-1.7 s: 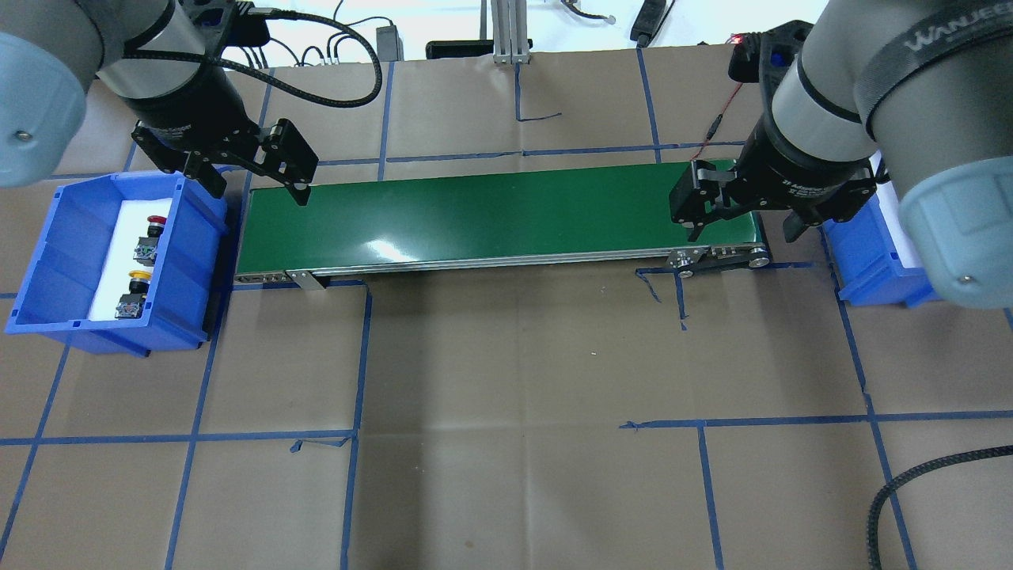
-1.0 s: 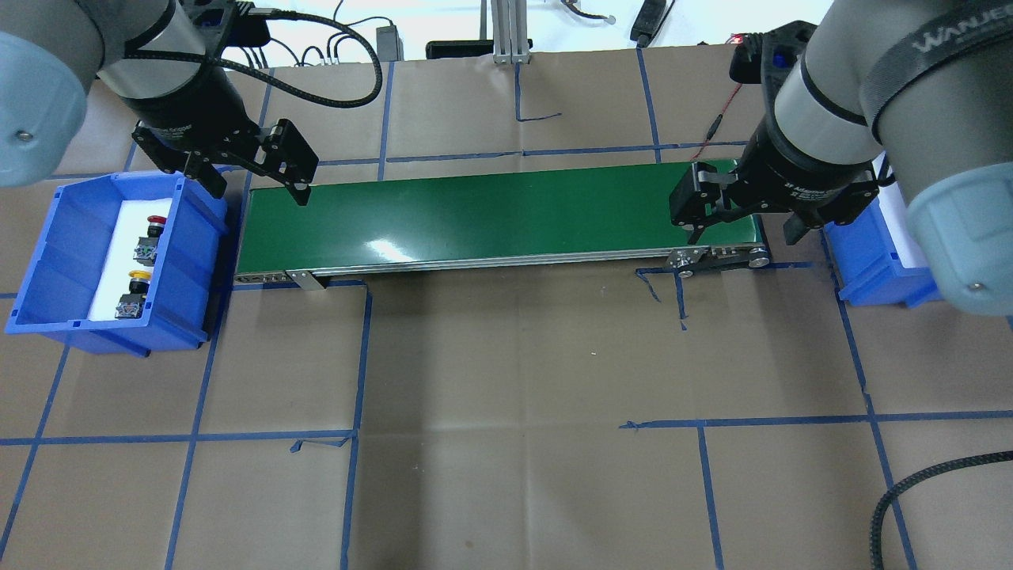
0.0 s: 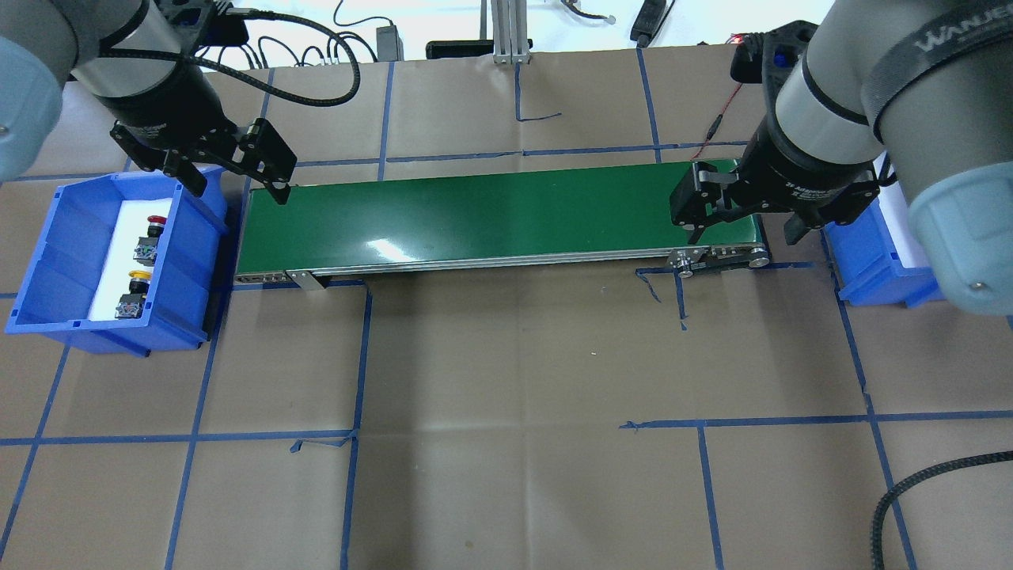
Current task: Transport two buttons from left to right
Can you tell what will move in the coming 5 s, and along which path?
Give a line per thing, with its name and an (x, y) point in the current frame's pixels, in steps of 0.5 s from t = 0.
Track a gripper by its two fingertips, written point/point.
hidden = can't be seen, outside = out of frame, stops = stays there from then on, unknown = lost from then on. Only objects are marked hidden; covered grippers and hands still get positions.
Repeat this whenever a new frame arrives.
yellow-capped push button: (135, 295) (135, 295) (135, 295) (135, 295) (135, 295) (135, 295) (135, 295) (132, 292) (122, 284) (96, 262) (49, 206)
robot's left gripper: (208, 192)/(285, 197) (64, 199)/(138, 198) outside/(27, 234) outside/(55, 255) (42, 267)/(101, 264) (76, 280)/(131, 278) (105, 299)/(158, 297) (113, 304)/(163, 303) (129, 303)/(153, 302) (96, 272)/(120, 271) (23, 222)/(49, 220)
robot's right gripper: (694, 235)/(784, 235) (694, 234)/(784, 235) (693, 233)/(782, 234) (694, 231)/(783, 232) (693, 231)/(782, 232) (693, 230)/(782, 232) (695, 222)/(785, 223) (696, 220)/(786, 221) (696, 219)/(786, 220) (696, 215)/(786, 216) (691, 196)/(780, 197)

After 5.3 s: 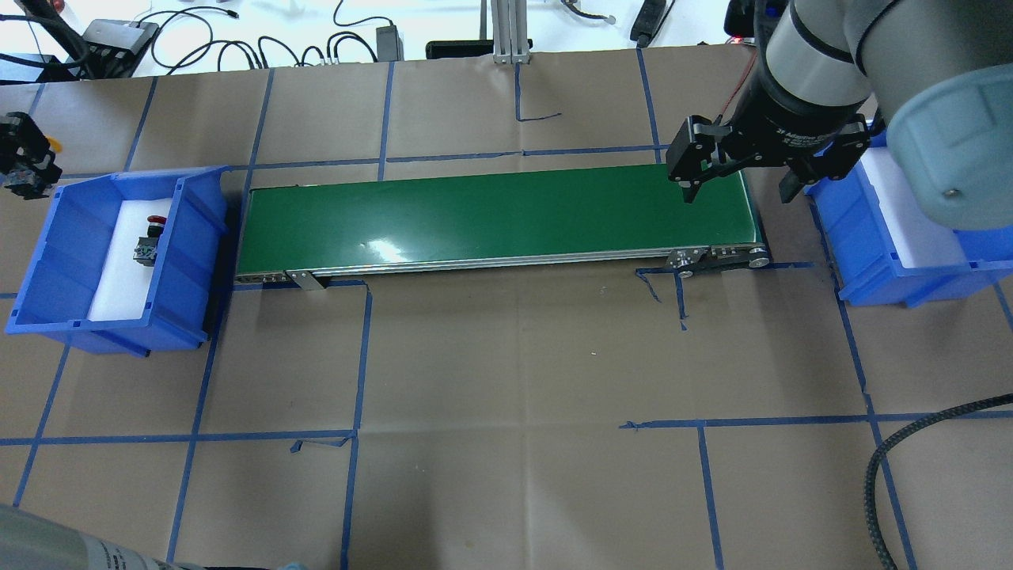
yellow-capped push button: (35, 168) (145, 161) (232, 168) (265, 198) (279, 205) (293, 213) (307, 220) (319, 219) (331, 218) (346, 218) (356, 217)
robot's left gripper: (24, 182)/(52, 181) (137, 154)/(165, 152) (229, 177)/(255, 175) (260, 210)/(284, 210) (270, 223)/(294, 223) (249, 210)/(299, 209) (202, 155)/(263, 152) (121, 116)/(186, 113) (37, 146)/(96, 143) (53, 166)/(109, 162) (82, 175)/(136, 174)

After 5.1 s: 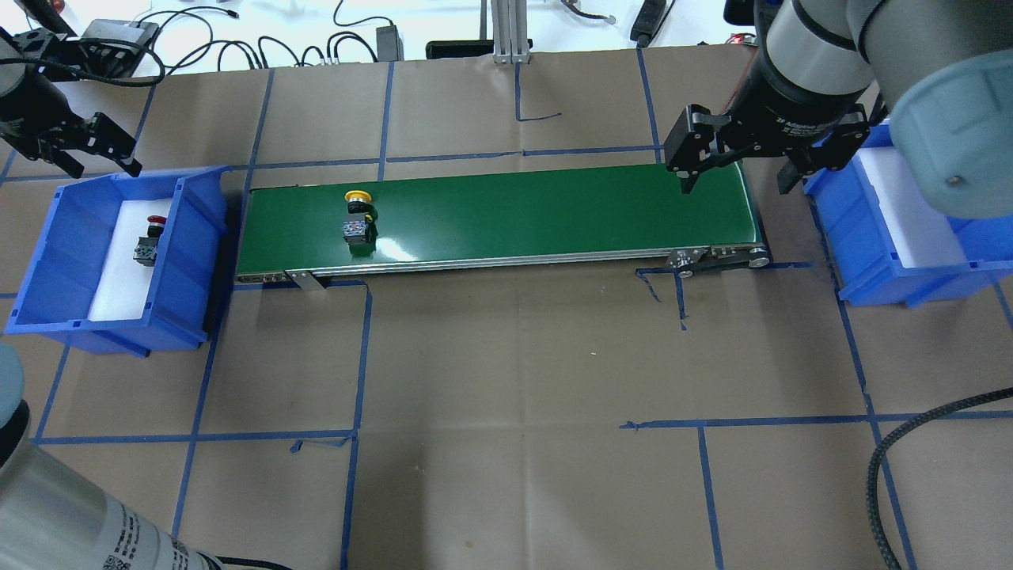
yellow-capped push button: (358, 217) (375, 216) (388, 215) (404, 214) (418, 213) (432, 212) (446, 212) (460, 211) (473, 209) (487, 209) (501, 208)
red-capped push button: (150, 239) (150, 239) (150, 239) (150, 239) (149, 237) (143, 231) (116, 220) (81, 208) (89, 199) (176, 189) (244, 191)
robot's left gripper: (84, 178)/(138, 177) (98, 207)/(150, 205) (123, 228)/(172, 226) (130, 232)/(176, 230) (140, 231)/(167, 230) (136, 221)/(154, 220) (119, 211)/(137, 210) (75, 194)/(95, 194) (75, 187)/(96, 186) (166, 175)/(187, 174) (240, 177)/(260, 175)

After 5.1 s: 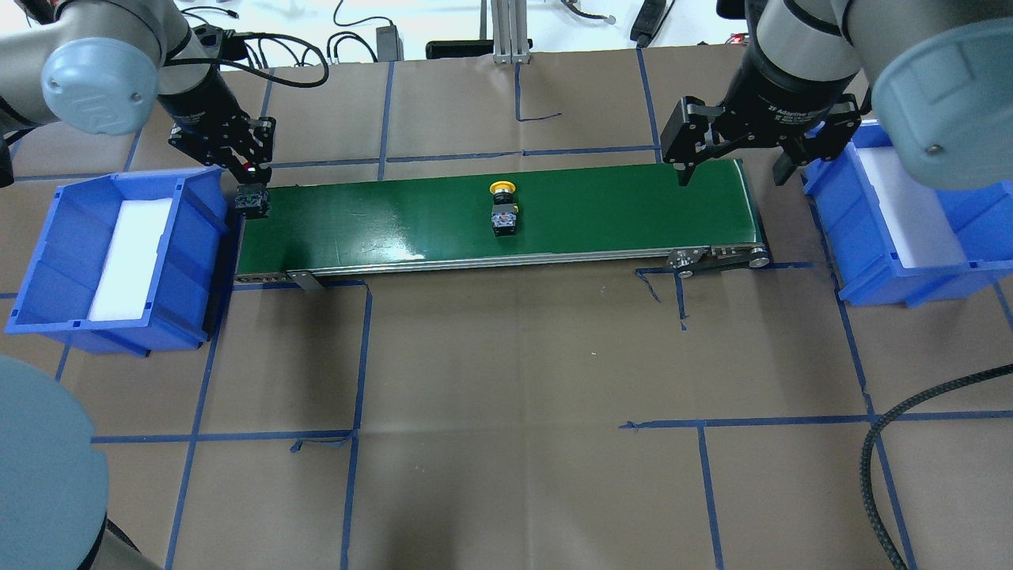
yellow-capped push button: (503, 207) (518, 206) (532, 205) (546, 204) (559, 203) (572, 203) (587, 202) (601, 201) (614, 201) (627, 199) (640, 199)
red-capped push button: (253, 192) (263, 201) (273, 210) (284, 216) (295, 218) (306, 220) (320, 219) (333, 218) (347, 217) (361, 217) (372, 215)
robot's left gripper: (244, 178)/(265, 176) (260, 195)/(280, 193) (270, 205)/(289, 204) (272, 207)/(290, 207) (243, 190)/(294, 187) (218, 164)/(280, 160) (226, 157)/(297, 154) (224, 181)/(297, 178) stops
robot's right gripper: (686, 178)/(773, 178) (686, 179)/(773, 179) (686, 180)/(773, 180) (682, 195)/(767, 195) (678, 199)/(760, 199) (668, 184)/(745, 184) (651, 164)/(721, 164) (630, 169)/(692, 172) (626, 178)/(687, 182) (622, 180)/(682, 184) (619, 191)/(676, 194)

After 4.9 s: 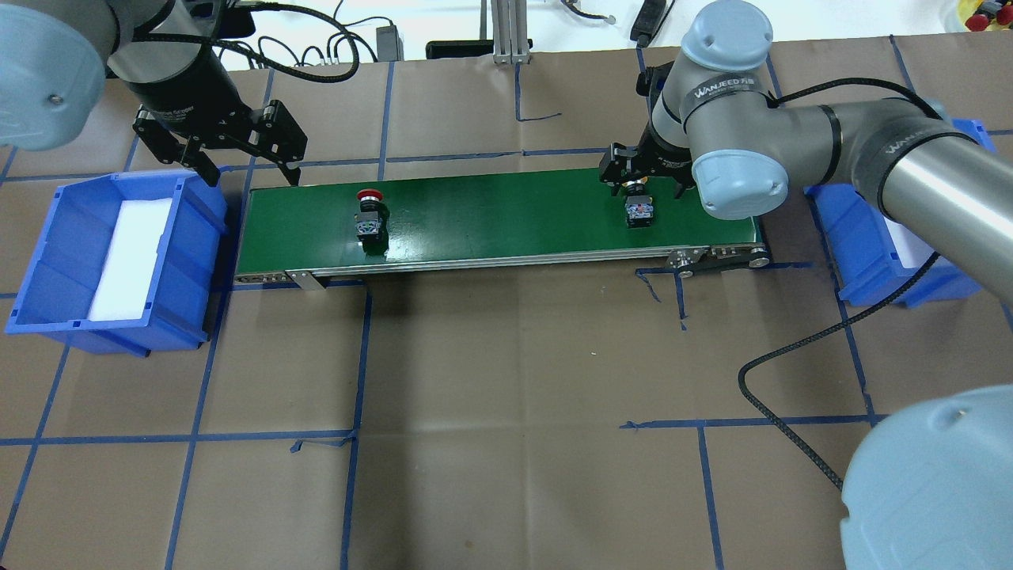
yellow-capped push button: (638, 199) (658, 196) (729, 176) (799, 156) (925, 159) (933, 204) (918, 234) (914, 240) stops
red-capped push button: (370, 215) (380, 215) (394, 215) (407, 214) (420, 212) (435, 211) (447, 211) (457, 209) (473, 208) (489, 207) (502, 207)
robot's right gripper: (619, 189)/(676, 192) (625, 205)/(670, 207) (651, 203)/(676, 204) (763, 162)/(792, 163) (927, 162)/(959, 159) (914, 208)/(942, 206) (902, 240)/(929, 239) (898, 252)/(926, 251) (890, 242)/(950, 240) (930, 174)/(1001, 169) (875, 103)/(950, 101)

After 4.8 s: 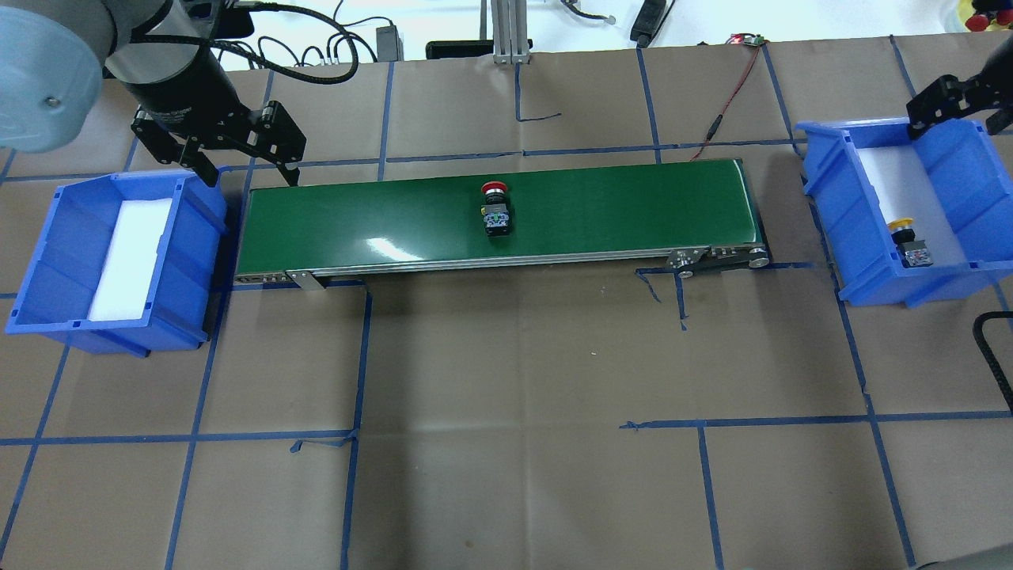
red-capped push button: (495, 207) (511, 206) (524, 205) (536, 205) (550, 204) (565, 203) (581, 201) (592, 201) (608, 200) (624, 199) (640, 198)
robot's right gripper: (913, 126)/(987, 122) (796, 95)/(872, 94) (717, 111)/(790, 109) (682, 141)/(750, 140) (660, 156)/(721, 157) (651, 165)/(709, 167) (650, 167)/(708, 169) (642, 173)/(700, 177) (625, 176)/(681, 180) (614, 189)/(669, 192) (616, 209)/(668, 212)

